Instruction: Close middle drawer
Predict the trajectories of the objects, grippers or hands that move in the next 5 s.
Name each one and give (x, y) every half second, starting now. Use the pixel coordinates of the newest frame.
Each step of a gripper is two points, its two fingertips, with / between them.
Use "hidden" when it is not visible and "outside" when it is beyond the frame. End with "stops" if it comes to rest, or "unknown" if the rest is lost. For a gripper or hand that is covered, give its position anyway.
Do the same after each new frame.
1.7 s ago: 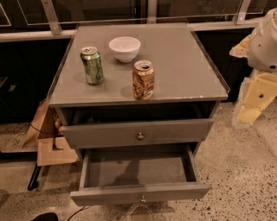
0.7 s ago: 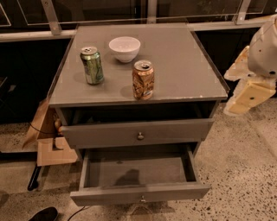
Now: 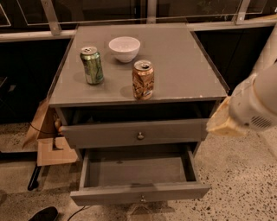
robot gripper: (208, 125)/(207, 130) (197, 143)/(196, 148) (196, 157)/(196, 162) (197, 176)/(197, 181) (195, 189)/(196, 195) (193, 197)/(194, 202) (193, 197)/(194, 202) (189, 195)/(190, 200) (185, 194)/(185, 199) (180, 193)/(181, 197) (176, 192)/(177, 196)

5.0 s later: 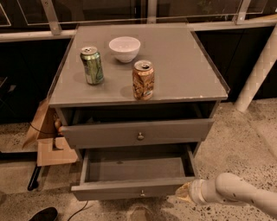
gray wooden drawer with knob: (139, 171) (139, 166) (138, 161) (138, 158) (138, 156) (138, 154) (138, 151) stops
robot gripper: (176, 192)/(177, 196) (173, 184)/(173, 189) (172, 179)/(172, 183) (171, 175)/(172, 179) (170, 171)/(170, 175) (168, 167)/(169, 171) (167, 164)/(168, 168) (166, 162)/(166, 166) (166, 163)/(167, 167) (169, 167)/(169, 171) (175, 175)/(175, 180)

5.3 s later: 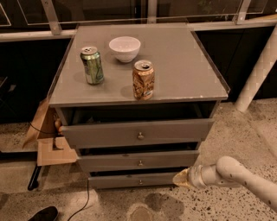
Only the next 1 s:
robot gripper: (173, 178)/(174, 182) (173, 176)/(174, 185) (174, 168)/(177, 195)

